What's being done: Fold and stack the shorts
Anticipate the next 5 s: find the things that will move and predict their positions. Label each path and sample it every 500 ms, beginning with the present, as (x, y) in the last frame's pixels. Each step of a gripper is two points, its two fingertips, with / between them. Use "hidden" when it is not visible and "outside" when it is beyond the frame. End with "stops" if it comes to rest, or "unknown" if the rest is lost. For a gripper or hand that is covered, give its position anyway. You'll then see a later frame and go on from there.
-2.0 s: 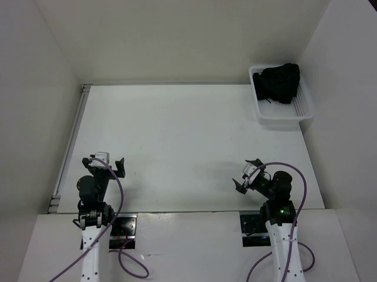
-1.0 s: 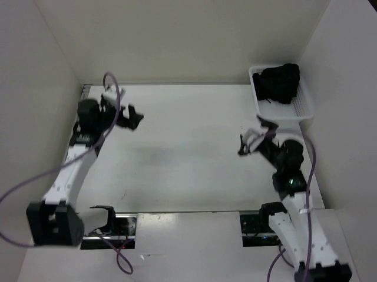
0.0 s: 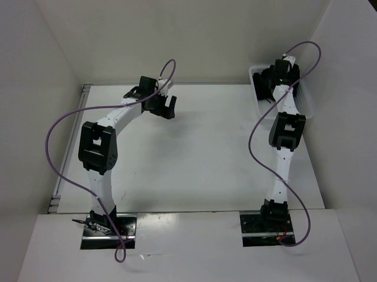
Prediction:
black shorts: (277, 83) (277, 83) (267, 30) (198, 58) (181, 125) (181, 125) (181, 125) (180, 126) (180, 124) (190, 131) (191, 120)
robot's left gripper: (160, 110)/(174, 116) (160, 111)/(174, 117) (150, 89)/(167, 95) (117, 75)/(138, 79) (123, 103)/(142, 107) (133, 131)/(150, 136) (134, 130)/(151, 135) (132, 129)/(149, 135) (123, 113)/(142, 117) (152, 153)/(166, 163) (160, 146)/(167, 150)
robot's right gripper: (271, 82)/(285, 86) (277, 85)/(277, 85) outside (219, 19)/(226, 21) (207, 103)/(225, 100) (195, 147)/(207, 135) (193, 153)/(199, 143) (185, 140)/(185, 140) (207, 103)/(207, 103) (224, 121)/(224, 121) (225, 126)/(225, 126)

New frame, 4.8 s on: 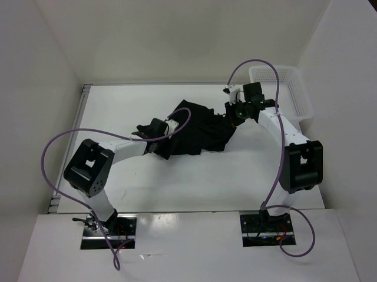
black shorts: (191, 130) (190, 105) (186, 99) (182, 125) (184, 144) (185, 144) (185, 144) (192, 135) (200, 126) stops
robot's left gripper: (154, 145)/(169, 154) (161, 145)/(161, 145) (128, 62)/(128, 62) (130, 158)/(141, 165) (115, 145)/(128, 148) (132, 138)/(145, 139) (145, 144)/(145, 144) (151, 94)/(151, 94) (167, 121)/(178, 126) (147, 97)/(156, 100) (153, 114)/(163, 117)
robot's right gripper: (225, 124)/(225, 124) (226, 119)/(226, 119) (218, 56)/(218, 56) (214, 151)/(214, 151) (230, 155)/(230, 155) (232, 155)/(232, 155) (231, 154)/(231, 154) (230, 153)/(230, 153) stops

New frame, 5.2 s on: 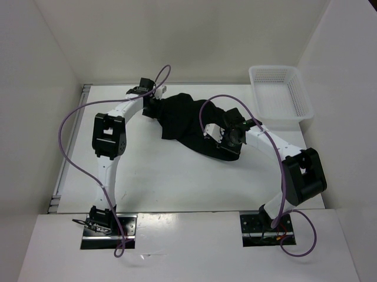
black shorts: (199, 126) (199, 126) (189, 127) (177, 130) (181, 148) (186, 164) (186, 164) (186, 164) (185, 164) (179, 155) (177, 154)
robot's left gripper: (155, 117)/(163, 119) (161, 120)/(161, 120) (117, 98)/(117, 98) (123, 146)/(123, 146) (114, 169)/(114, 169) (105, 157)/(118, 155) (153, 112)/(164, 115) (163, 122)/(173, 125) (168, 129)/(168, 129) (125, 116)/(132, 116) (139, 97)/(152, 99)
robot's right gripper: (231, 150)/(231, 150) (230, 151)/(230, 151) (221, 67)/(221, 67) (215, 128)/(215, 128) (232, 164)/(232, 164) (231, 168)/(234, 153) (223, 127)/(229, 123) (227, 129)/(236, 124) (232, 139)/(236, 137) (226, 128)/(228, 127) (218, 132)/(219, 131)

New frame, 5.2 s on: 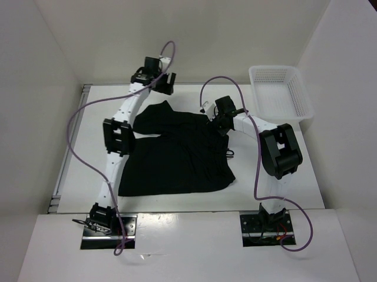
black shorts: (177, 154) (177, 154) (177, 155) (176, 148) (180, 143) (184, 151) (183, 161) (181, 170) (179, 172) (179, 173) (176, 160)
robot's left gripper: (160, 88)/(173, 92) (159, 98)/(173, 102) (169, 104)/(172, 105) (156, 95)/(156, 95) (129, 73)/(129, 73) (125, 120)/(125, 120) (124, 150)/(124, 150) (124, 176)/(124, 176) (117, 157)/(130, 158) (137, 138)/(149, 141) (150, 143)/(150, 143)
robot's right gripper: (218, 133)/(219, 132) (219, 136)/(220, 135) (219, 137)/(220, 135) (223, 128)/(225, 127) (224, 108)/(226, 107) (229, 126)/(230, 125) (226, 147)/(227, 145) (221, 183)/(220, 179) (211, 184)/(205, 164) (223, 171)/(227, 158) (225, 171)/(225, 171)

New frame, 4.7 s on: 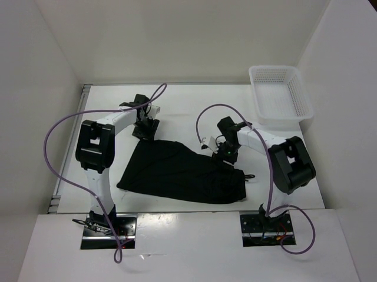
black shorts: (179, 173) (174, 152) (171, 137) (170, 133) (170, 133) (170, 133) (171, 133) (175, 132) (177, 129) (177, 134) (176, 118)
robot's left gripper: (144, 140)/(153, 142) (148, 137)/(148, 137) (130, 106)/(144, 108) (113, 140)/(126, 139) (114, 149)/(123, 147) (118, 156)/(125, 154) (123, 157)/(123, 157) (120, 115)/(120, 115) (128, 105)/(128, 105) (133, 155)/(133, 155) (128, 91)/(128, 91)
robot's right gripper: (225, 173)/(228, 162) (218, 154)/(218, 154) (211, 118)/(221, 111) (206, 125)/(212, 120) (203, 142)/(209, 138) (203, 142)/(208, 139) (206, 141)/(206, 141) (206, 105)/(206, 105) (220, 107)/(220, 107) (229, 140)/(229, 140) (219, 87)/(219, 87)

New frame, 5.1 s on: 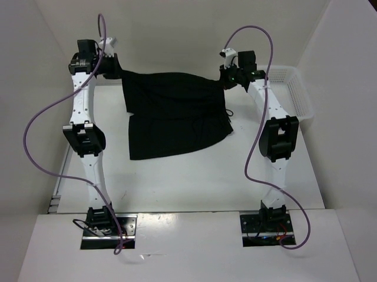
black shorts: (176, 113) (176, 123) (178, 129) (181, 134) (182, 135) (182, 135) (182, 135) (180, 134) (182, 132) (193, 128) (202, 126)
robot's left gripper: (127, 76)/(127, 76) (138, 105)/(138, 105) (135, 143)/(135, 143) (139, 157)/(139, 157) (131, 158)/(144, 153) (131, 122)/(145, 122) (140, 123)/(141, 123) (140, 122)/(140, 122) (140, 119)/(142, 119) (141, 112)/(155, 114) (154, 124)/(167, 125)
robot's right gripper: (218, 84)/(218, 84) (220, 96)/(220, 96) (227, 118)/(227, 118) (234, 128)/(234, 128) (232, 136)/(242, 129) (233, 132)/(243, 126) (231, 131)/(241, 128) (231, 131)/(232, 131) (232, 130)/(232, 130) (242, 121)/(243, 121) (251, 116)/(251, 116)

